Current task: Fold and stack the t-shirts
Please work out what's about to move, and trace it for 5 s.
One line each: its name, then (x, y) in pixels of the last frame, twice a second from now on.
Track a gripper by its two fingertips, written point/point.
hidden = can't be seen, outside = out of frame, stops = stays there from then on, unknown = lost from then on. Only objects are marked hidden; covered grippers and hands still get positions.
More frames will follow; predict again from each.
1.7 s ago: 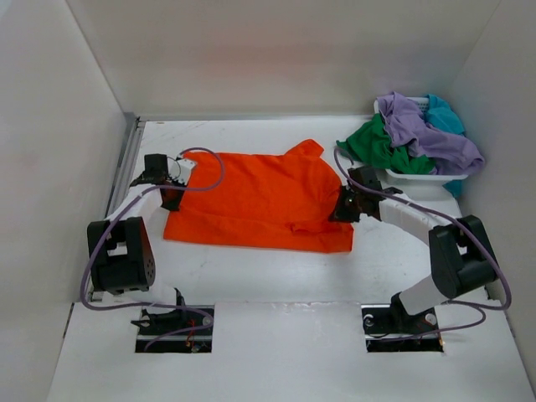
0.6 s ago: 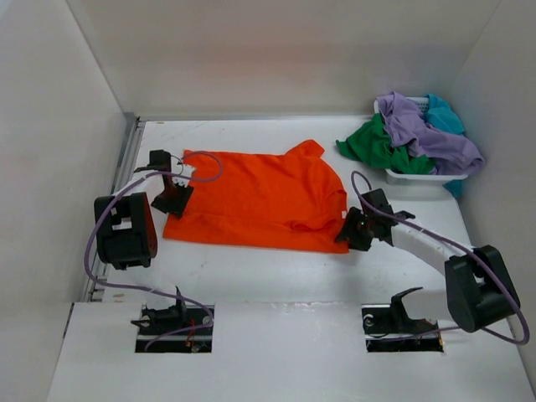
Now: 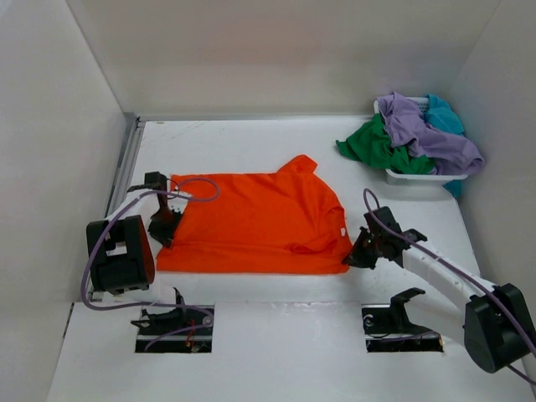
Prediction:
orange t-shirt: (255, 222) (255, 226) (255, 228) (255, 228) (255, 228) (255, 229) (254, 234) (253, 236) (253, 237) (254, 238) (256, 241)
robot's left gripper: (166, 245)/(169, 246) (149, 244)/(167, 250) (134, 178)/(154, 180) (162, 175)/(179, 174) (168, 174)/(179, 174) (172, 179)/(174, 179) (172, 191)/(175, 192) (173, 163)/(188, 167) (190, 186)/(192, 186) (181, 188)/(183, 189) (173, 212)/(175, 213)
robot's right gripper: (343, 262)/(343, 262) (346, 261)/(353, 265) (332, 176)/(339, 179) (310, 167)/(321, 170) (314, 170)/(314, 170) (320, 165)/(320, 165) (333, 205)/(333, 205) (315, 207)/(315, 207) (315, 206)/(315, 206) (329, 212)/(329, 212) (335, 234)/(335, 234)

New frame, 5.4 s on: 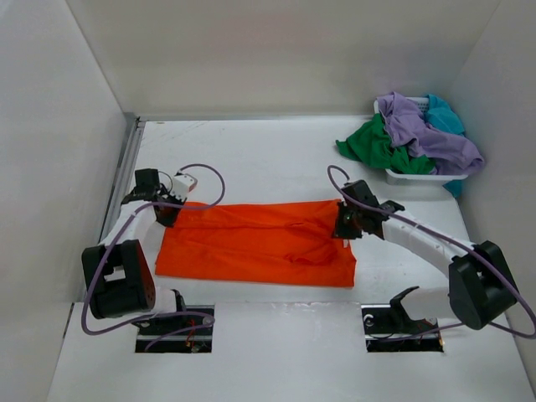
robot's left gripper: (172, 218)/(175, 220) (165, 226)/(169, 228) (161, 202)/(177, 213) (288, 202)/(294, 217) (304, 209)/(309, 223) (303, 219)/(305, 224) (303, 221)/(304, 225) (297, 217)/(299, 219) (304, 221)/(309, 231) (301, 231)/(302, 233) (297, 235)/(299, 243)
robot's right gripper: (332, 236)/(332, 236) (329, 240)/(329, 240) (326, 245)/(326, 245) (325, 241)/(325, 241) (325, 239)/(325, 239) (327, 240)/(327, 240) (327, 235)/(327, 235) (327, 234)/(327, 234) (328, 236)/(328, 236) (327, 245)/(327, 245) (330, 239)/(334, 241)

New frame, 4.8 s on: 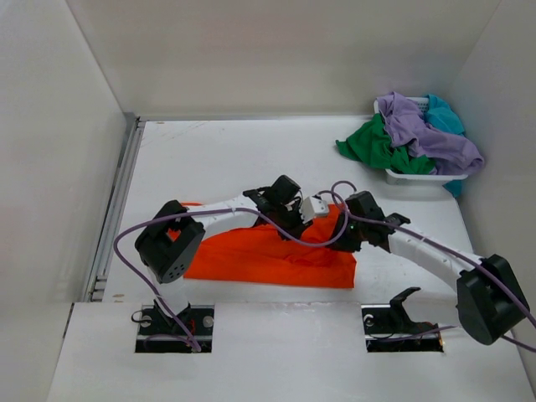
robot's left gripper: (298, 234)/(300, 239) (289, 236)/(291, 251) (284, 219)/(289, 235) (298, 242)/(297, 260) (298, 252)/(298, 256) (292, 244)/(292, 246) (287, 233)/(287, 237) (298, 232)/(297, 251) (298, 239)/(296, 257) (295, 241)/(295, 244) (287, 225)/(289, 241)
robot's right gripper: (326, 245)/(330, 247) (332, 234)/(334, 235) (336, 237)/(341, 240) (334, 250)/(339, 253) (334, 252)/(334, 252) (334, 251)/(334, 251) (333, 247)/(336, 249) (332, 236)/(335, 238) (332, 235)/(336, 237) (339, 239)/(343, 241) (343, 247)/(346, 249)

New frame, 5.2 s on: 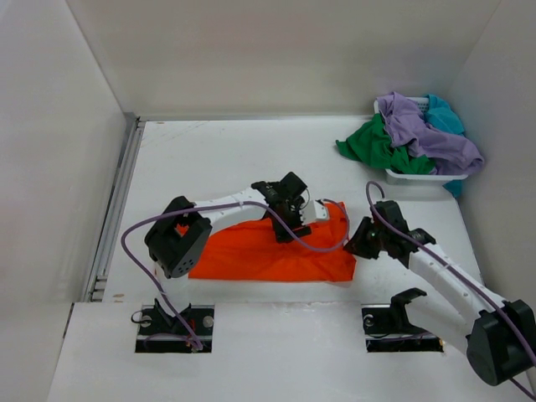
orange t-shirt: (256, 242) (256, 242) (254, 242) (250, 240) (246, 220) (253, 197) (255, 197) (255, 198) (255, 198) (258, 199) (266, 201)
robot's left gripper: (287, 225)/(290, 241) (253, 183)/(262, 202) (167, 192)/(183, 203) (171, 200)/(177, 204) (161, 204)/(176, 215) (184, 208)/(199, 218) (180, 216)/(196, 225) (179, 220)/(195, 227) (176, 219)/(193, 225) (172, 217)/(190, 224) (175, 188)/(191, 207)
robot's right gripper: (344, 248)/(347, 250) (339, 257)/(349, 262) (338, 265)/(347, 271) (333, 263)/(333, 263) (321, 182)/(321, 182) (313, 146)/(325, 149) (294, 213)/(309, 217) (250, 246)/(263, 251) (239, 271)/(250, 279) (242, 267)/(242, 268) (270, 274)/(270, 274)

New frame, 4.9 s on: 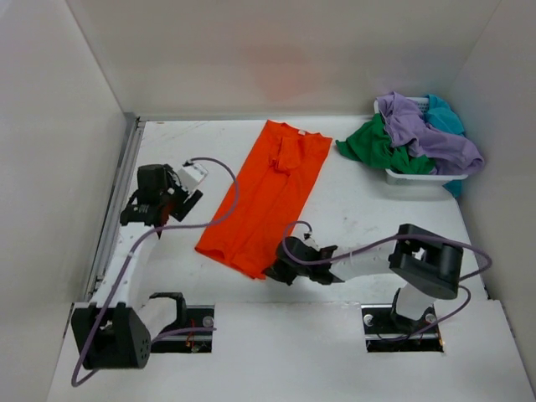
orange t-shirt: (265, 200) (275, 207) (277, 210) (277, 210) (279, 206) (283, 189) (284, 183) stops
robot's left gripper: (166, 188)/(185, 204) (220, 241)/(211, 263) (233, 257)/(218, 272) (231, 266)/(228, 269) (236, 246)/(235, 248) (246, 194)/(245, 197) (256, 174)/(256, 177) (252, 171)/(252, 175) (242, 137)/(249, 155) (242, 156)/(247, 172) (236, 170)/(243, 184)
robot's right gripper: (264, 272)/(264, 272) (286, 280)/(286, 280) (292, 282)/(296, 284) (285, 281)/(291, 284) (288, 272)/(288, 272) (305, 221)/(305, 221) (309, 195)/(309, 195) (314, 185)/(318, 190) (325, 164)/(328, 168) (307, 191)/(307, 191) (306, 172)/(306, 172)

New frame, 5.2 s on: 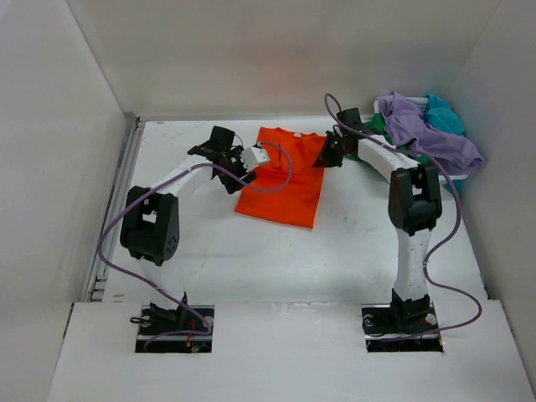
orange t-shirt: (283, 179) (283, 179) (283, 179) (283, 179) (283, 180) (278, 192) (271, 221) (270, 220) (269, 215) stops
robot's left gripper: (234, 173)/(242, 189) (244, 199)/(245, 218) (242, 200)/(243, 219) (243, 204)/(244, 211) (243, 206)/(244, 209) (239, 226)/(239, 229) (233, 236)/(233, 239) (234, 208)/(235, 210) (238, 197)/(239, 199) (229, 178)/(234, 185) (236, 165)/(243, 173)
robot's right gripper: (314, 166)/(314, 166) (313, 181)/(313, 181) (310, 175)/(310, 175) (314, 203)/(322, 208) (301, 222)/(305, 224) (305, 234)/(305, 234) (303, 258)/(303, 258) (306, 218)/(306, 218) (303, 201)/(303, 201) (306, 185)/(309, 188) (295, 184)/(295, 184)

